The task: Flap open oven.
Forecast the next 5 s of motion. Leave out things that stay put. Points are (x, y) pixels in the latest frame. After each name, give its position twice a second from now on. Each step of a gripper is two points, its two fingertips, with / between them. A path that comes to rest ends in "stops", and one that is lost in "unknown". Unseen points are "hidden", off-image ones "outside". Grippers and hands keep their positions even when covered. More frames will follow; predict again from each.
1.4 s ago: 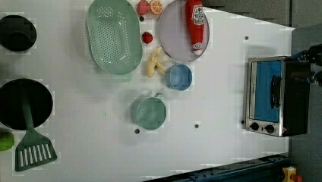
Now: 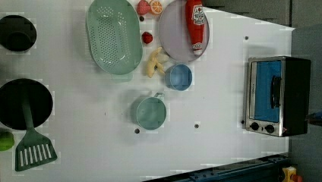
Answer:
blue oven door with black handle: (267, 92) (267, 92) (267, 92) (267, 92) (267, 92) (266, 91) (262, 91) (248, 90) (241, 90) stops
robot gripper: (306, 119)/(308, 117) (306, 106)/(308, 105) (301, 94)/(303, 93) (280, 95)/(283, 95) (273, 93)/(278, 93) (272, 92)/(276, 92) (259, 89)/(262, 89) (235, 90)/(238, 89) (228, 90)/(231, 89) (226, 88)/(230, 87) (222, 83)/(225, 81)

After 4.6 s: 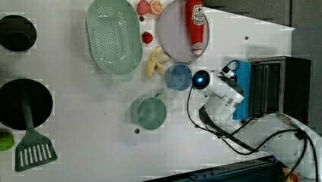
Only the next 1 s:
robot gripper: (225, 88)/(229, 86) (222, 81)/(225, 78) (238, 66)/(241, 63)

